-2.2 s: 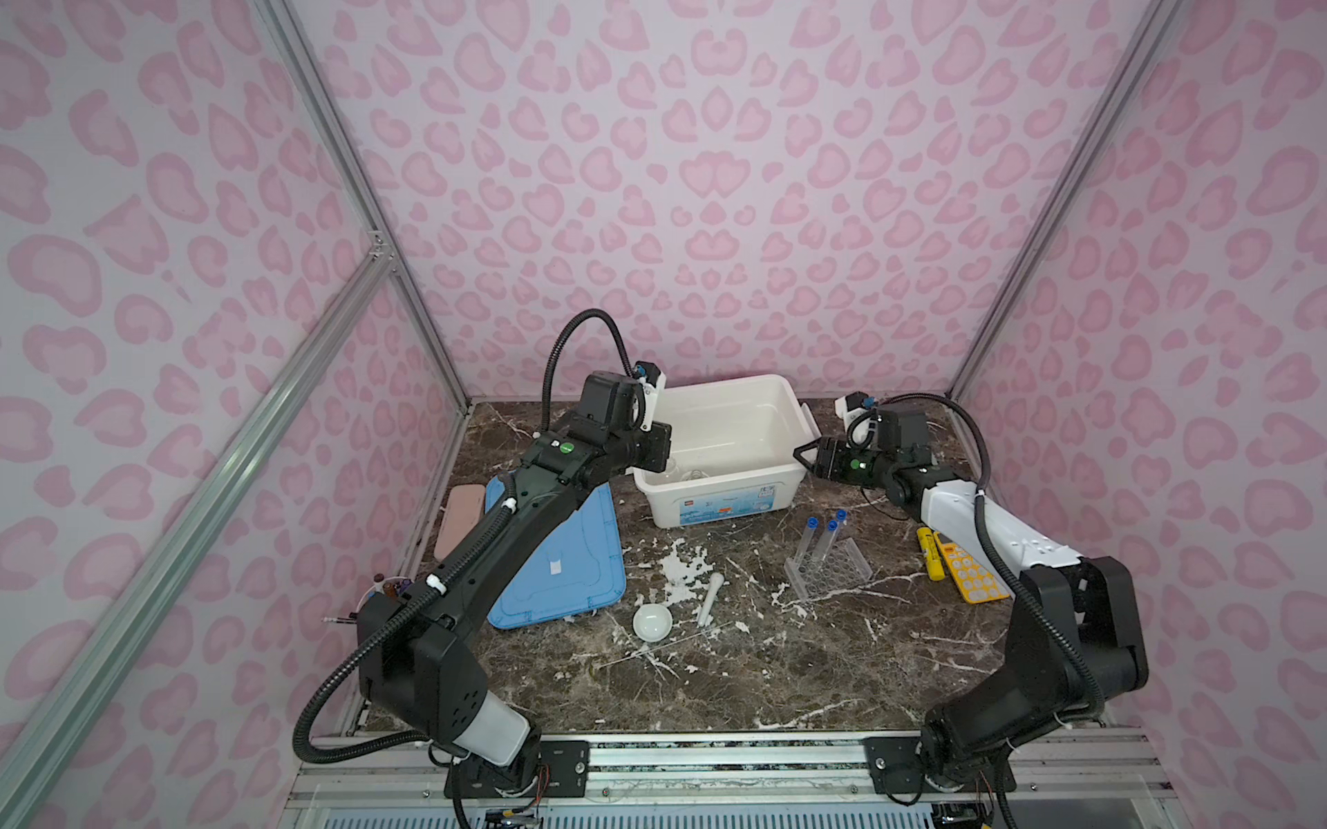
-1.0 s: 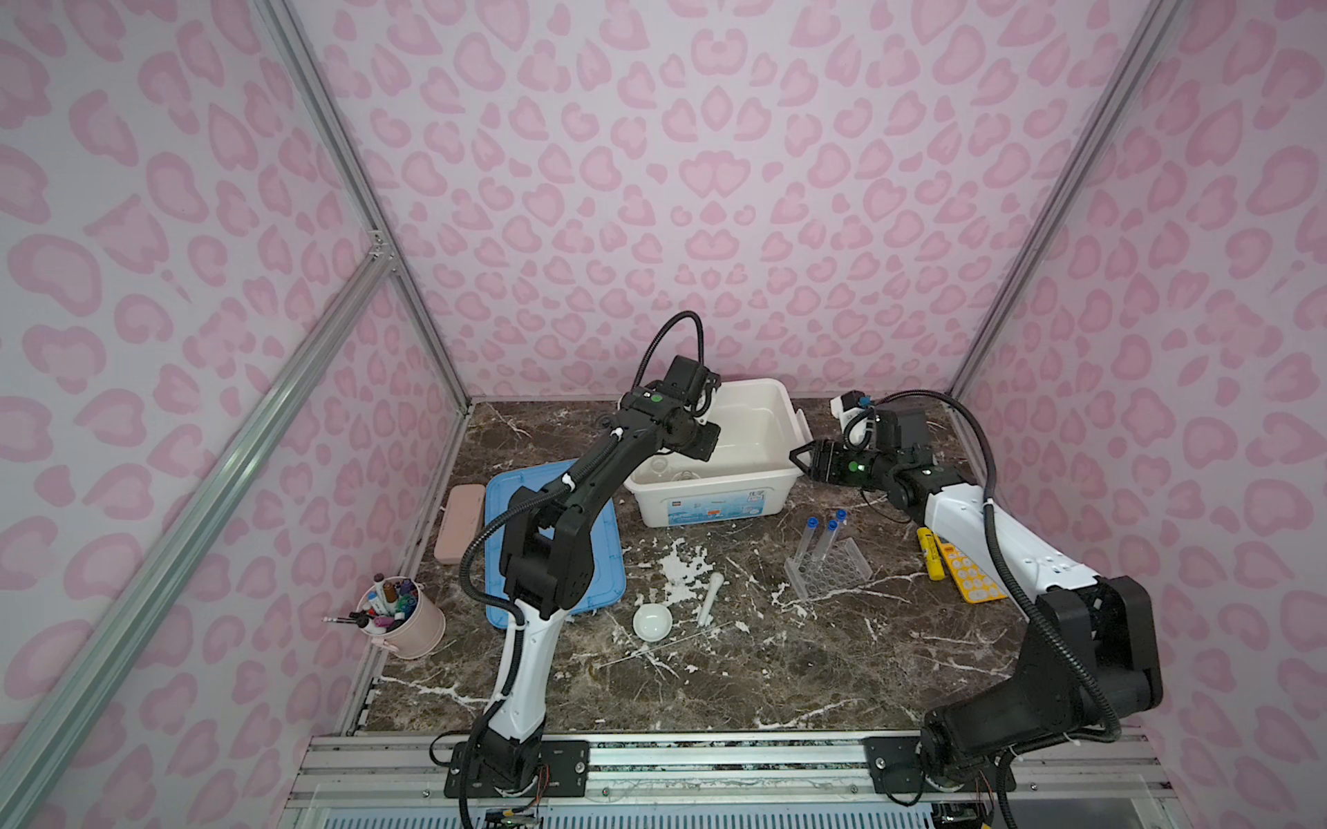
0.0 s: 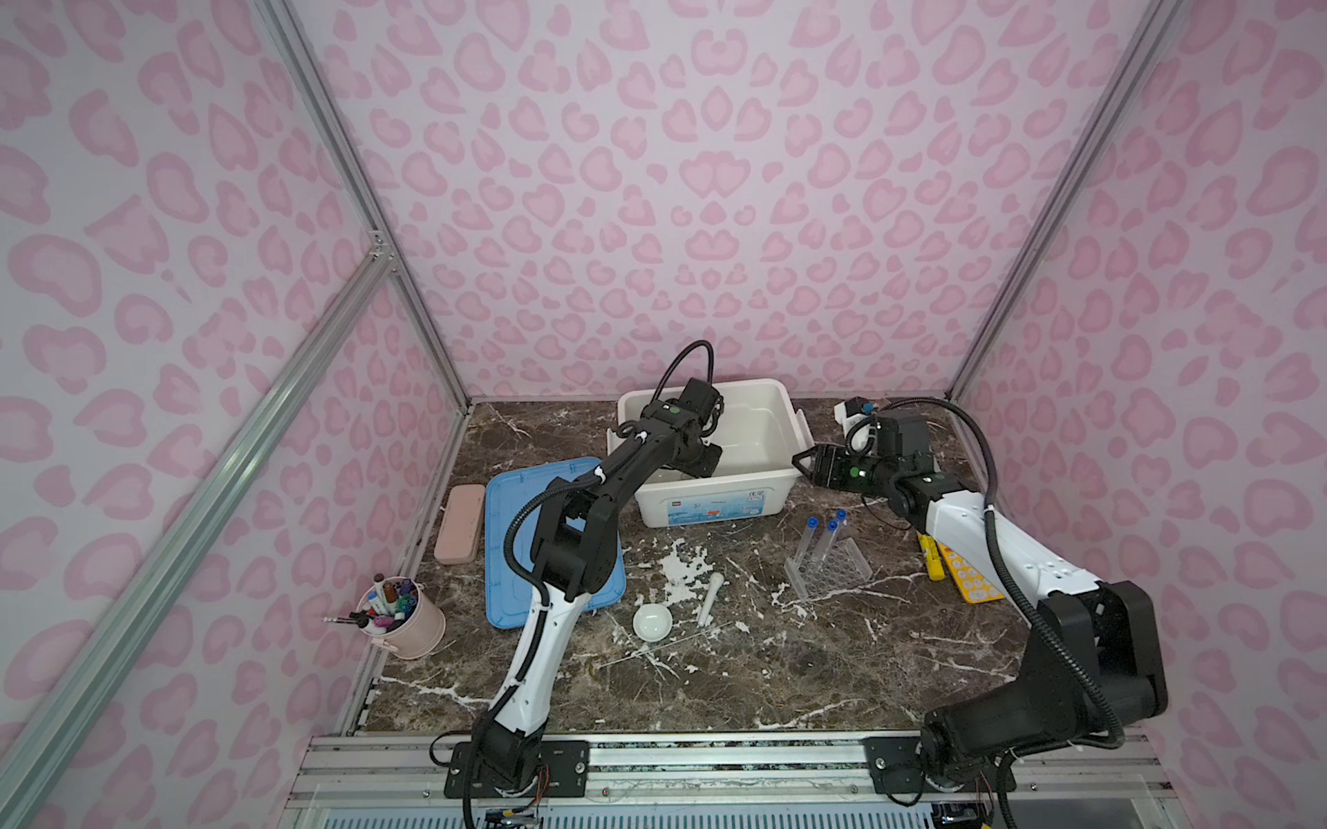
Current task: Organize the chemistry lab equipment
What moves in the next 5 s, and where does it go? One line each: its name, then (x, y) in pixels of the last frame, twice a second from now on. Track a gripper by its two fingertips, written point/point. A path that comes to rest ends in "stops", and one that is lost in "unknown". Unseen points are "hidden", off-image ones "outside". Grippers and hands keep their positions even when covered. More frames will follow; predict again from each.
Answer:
robot's left gripper: (700, 467)/(703, 468) (698, 475)/(701, 476) (693, 477)/(700, 480) (690, 466)/(711, 475) (690, 434)/(724, 447) (680, 418)/(721, 433) (658, 465)/(702, 480) (649, 540)/(695, 553) (667, 577)/(714, 589) (685, 593)/(721, 604) (693, 595)/(717, 603)
robot's right gripper: (793, 460)/(815, 464) (794, 460)/(816, 463) (794, 462)/(816, 466) (795, 462)/(817, 466) (799, 458)/(822, 463) (805, 454)/(830, 458) (811, 451)/(838, 455) (814, 455)/(841, 459) stops

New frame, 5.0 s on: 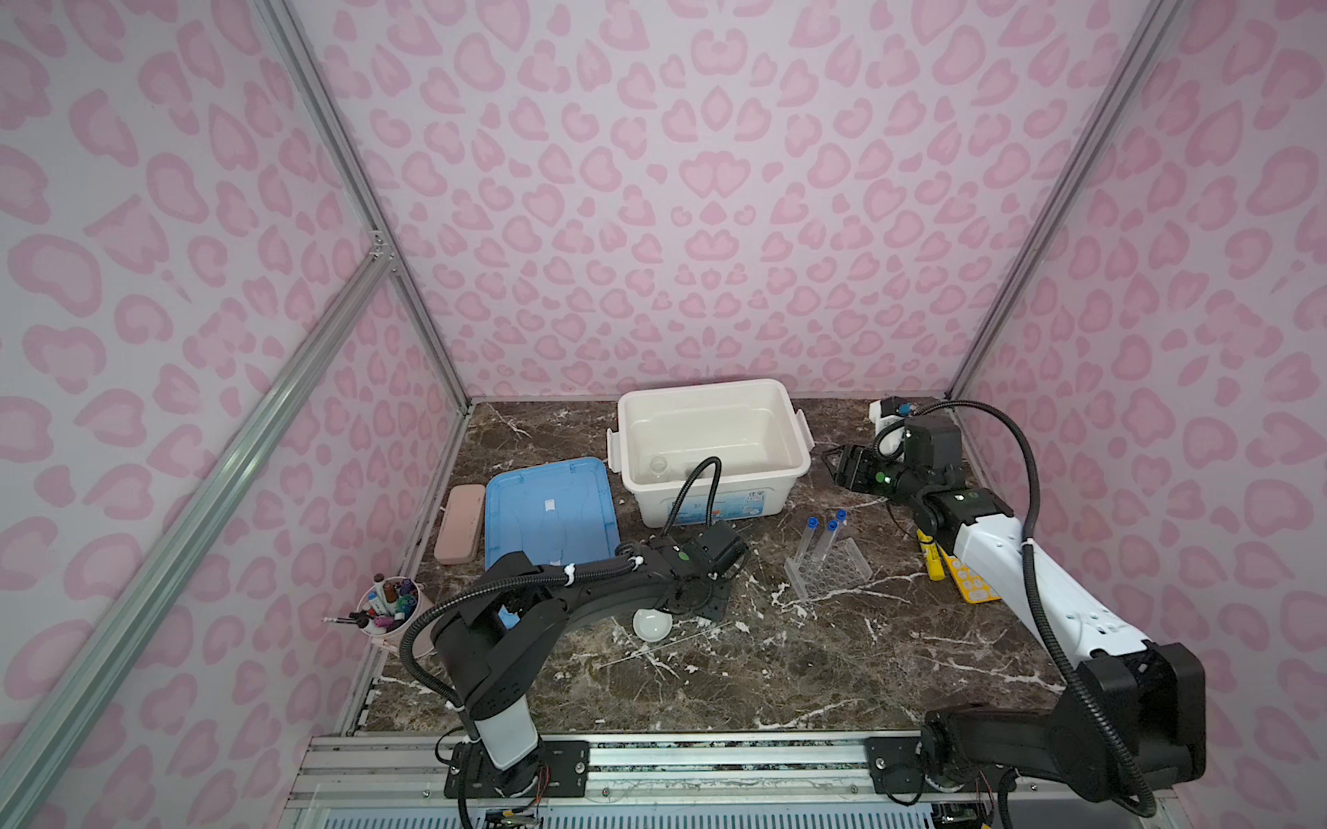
robot's left gripper: (693, 595)/(718, 603) (699, 600)/(713, 604) (706, 599)/(711, 600) (708, 591)/(714, 593) (707, 562)/(713, 564) (702, 515)/(709, 517) (695, 472)/(702, 473) (707, 448)/(713, 449) (715, 460)/(720, 460) stops

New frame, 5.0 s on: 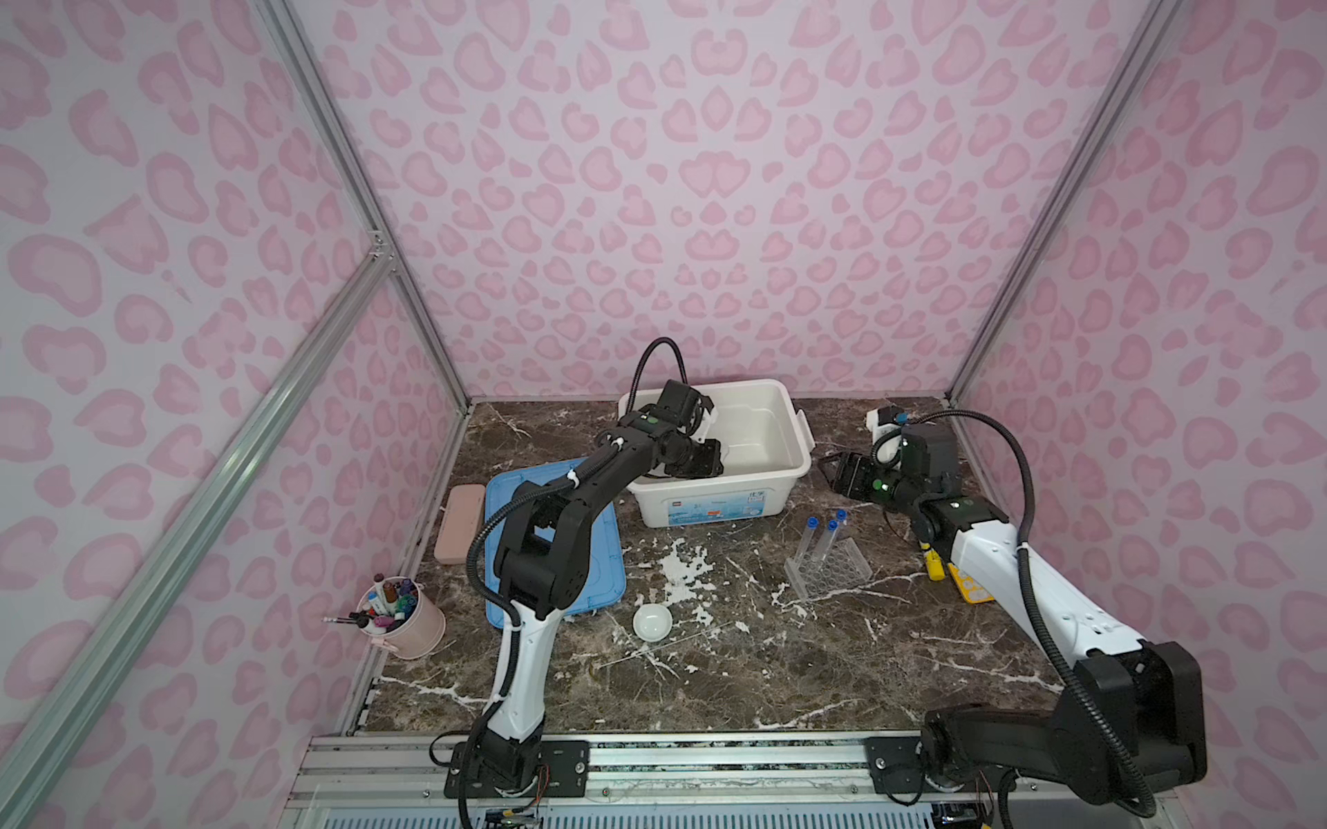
robot's left gripper: (716, 470)/(721, 470) (716, 461)/(721, 461) (706, 464)/(711, 464) (700, 473)/(706, 473) (700, 473)/(707, 473) (694, 475)/(705, 474) (688, 471)/(708, 469) (683, 453)/(709, 451) (671, 428)/(710, 426) (602, 440)/(657, 438) (500, 506)/(556, 487)
robot's right gripper: (819, 463)/(846, 469) (820, 464)/(847, 471) (820, 464)/(847, 471) (820, 464)/(848, 471) (821, 464)/(848, 471) (821, 464)/(848, 471) (821, 465)/(849, 471) (822, 464)/(849, 471) (818, 460)/(850, 464) (775, 471)/(821, 459) (676, 565)/(718, 524)

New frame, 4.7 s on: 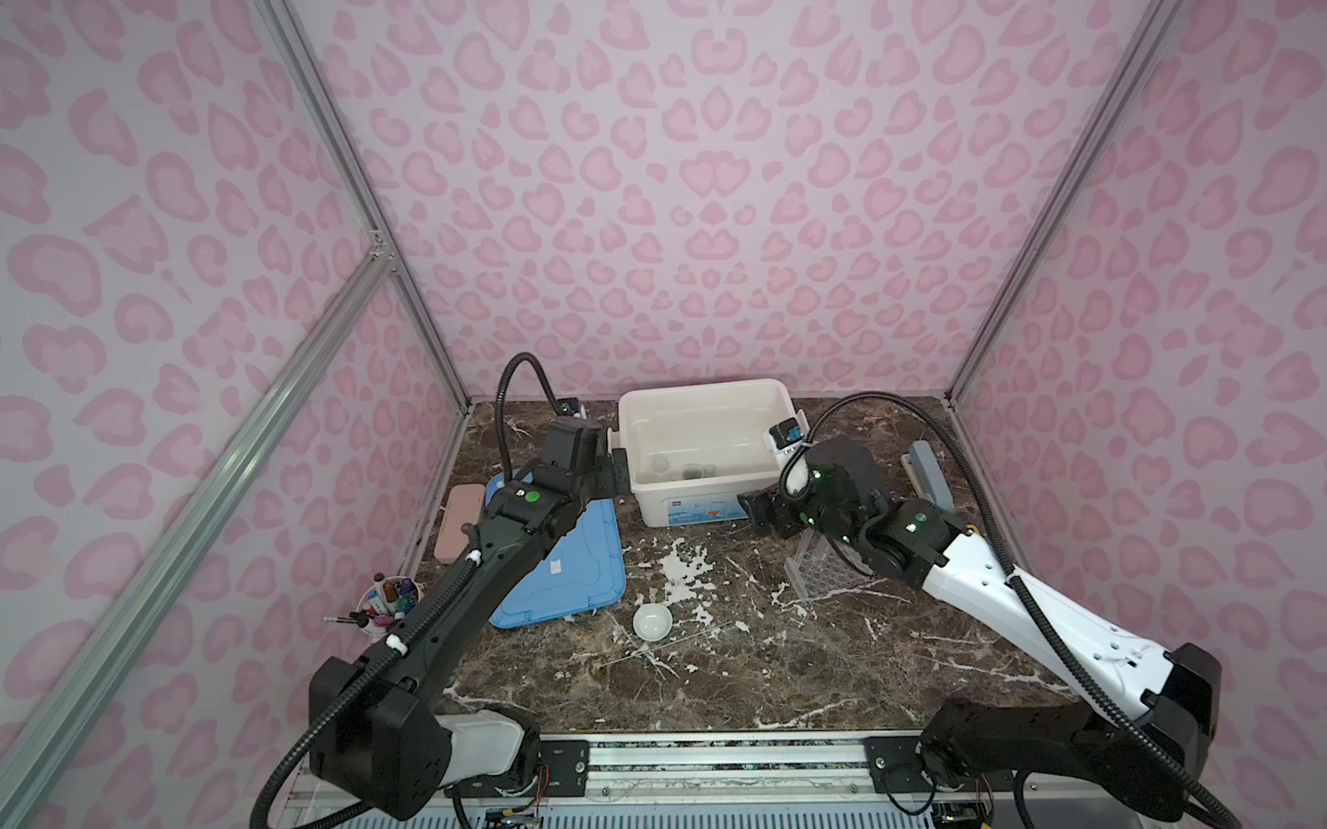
robot's left gripper: (561, 467)/(616, 460) (477, 528)/(531, 503) (472, 544)/(527, 518) (475, 545)/(529, 520) (475, 545)/(529, 520) (475, 545)/(529, 520) (477, 545)/(531, 520) (489, 549)/(542, 525) stops
robot's right gripper: (739, 499)/(787, 475) (648, 606)/(685, 559) (640, 652)/(670, 605) (640, 639)/(669, 600) (642, 639)/(667, 606) (646, 638)/(666, 610) (646, 633)/(666, 607) (654, 622)/(674, 597) stops

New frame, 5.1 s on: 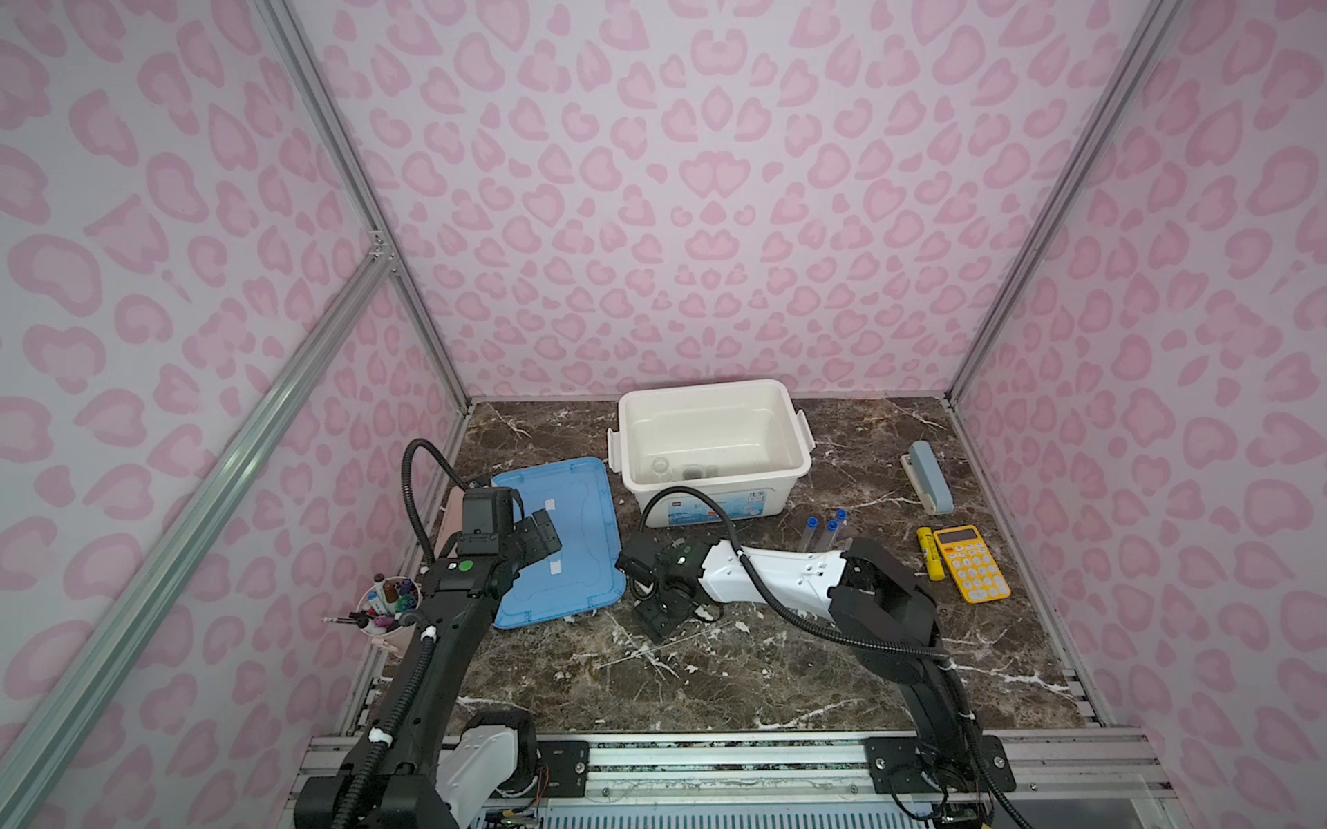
robot's left gripper: (493, 550)/(545, 526) (493, 550)/(545, 527) (495, 550)/(548, 527) (508, 552)/(562, 533) (551, 561)/(607, 556) (600, 587)/(655, 594) (617, 604)/(671, 615) (622, 622)/(672, 636) (623, 627)/(672, 640) (624, 632)/(669, 644) (631, 637)/(672, 650)
robot's right gripper: (649, 629)/(679, 600) (651, 627)/(676, 603) (646, 608)/(670, 582) (659, 526)/(686, 504) (727, 445)/(758, 431) (737, 465)/(765, 452) (735, 481)/(762, 469) (735, 495)/(761, 483) stops

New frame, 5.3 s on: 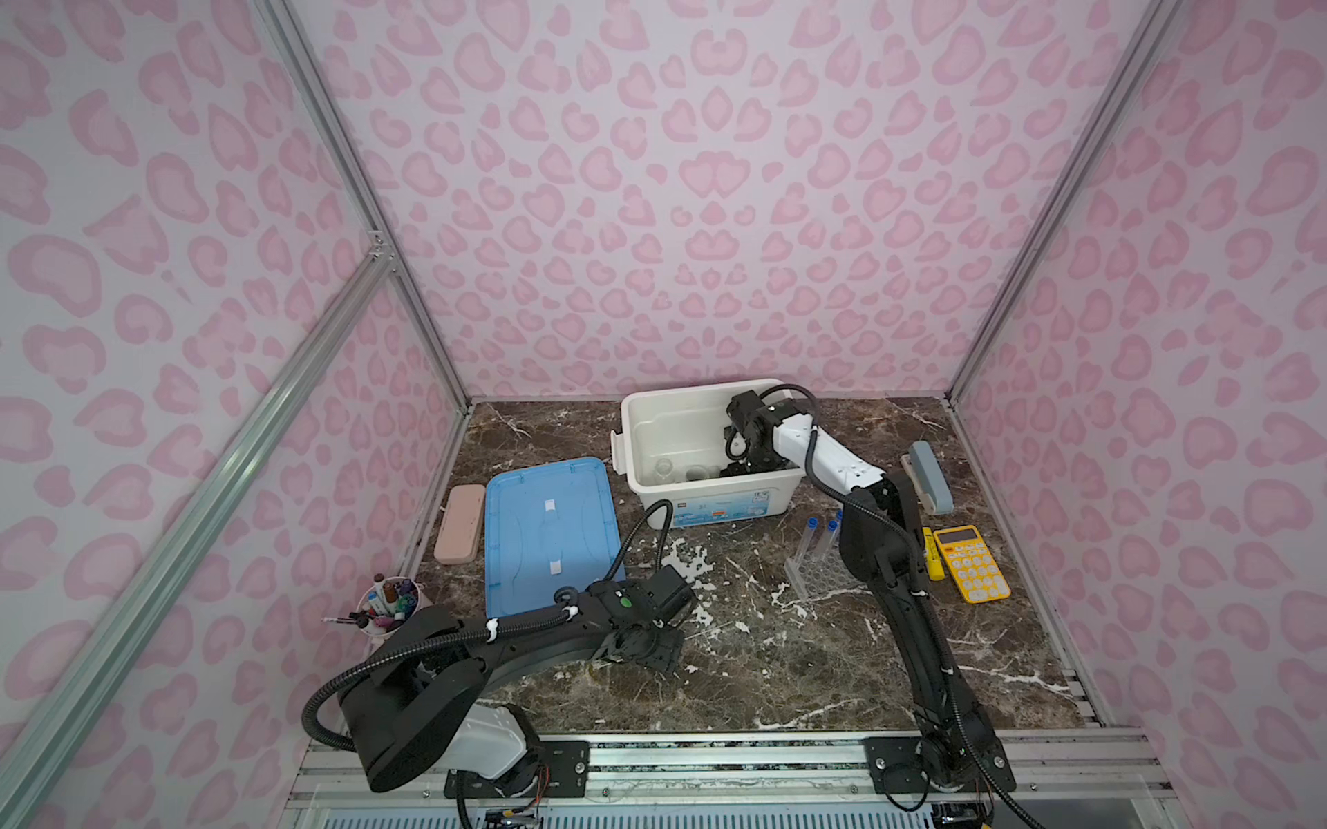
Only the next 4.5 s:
robot's left gripper: (634, 642)/(671, 655) (639, 640)/(667, 651) (651, 637)/(669, 644) (664, 629)/(675, 634) (683, 618)/(689, 622) (712, 607)/(717, 610) (724, 598)/(726, 599) (721, 602)/(722, 602) (719, 598)/(720, 598) (728, 584)/(729, 585)
robot's right gripper: (733, 501)/(766, 489) (731, 496)/(765, 484) (727, 472)/(763, 462) (725, 462)/(761, 453) (725, 450)/(761, 441) (727, 446)/(763, 438) (730, 446)/(767, 438) stops

